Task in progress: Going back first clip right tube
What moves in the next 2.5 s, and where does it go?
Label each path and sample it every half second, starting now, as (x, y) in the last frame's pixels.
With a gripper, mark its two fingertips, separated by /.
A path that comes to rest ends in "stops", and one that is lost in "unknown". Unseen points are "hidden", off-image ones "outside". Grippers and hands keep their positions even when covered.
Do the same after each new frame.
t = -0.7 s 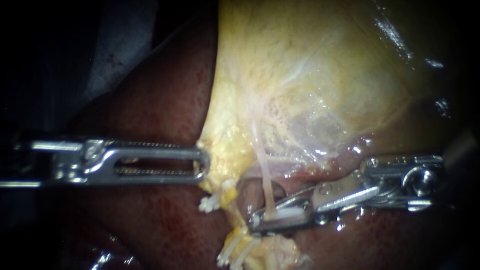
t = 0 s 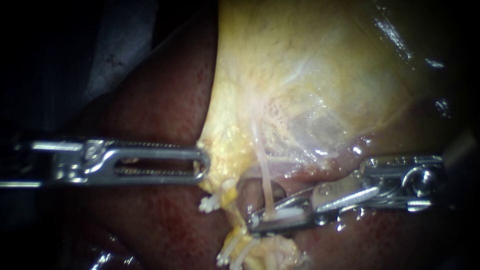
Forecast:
right gripper: (252, 217)/(250, 231) (263, 208)/(259, 235) (277, 197)/(270, 239) (295, 170)/(294, 217) (312, 143)/(317, 195) (323, 127)/(331, 181)

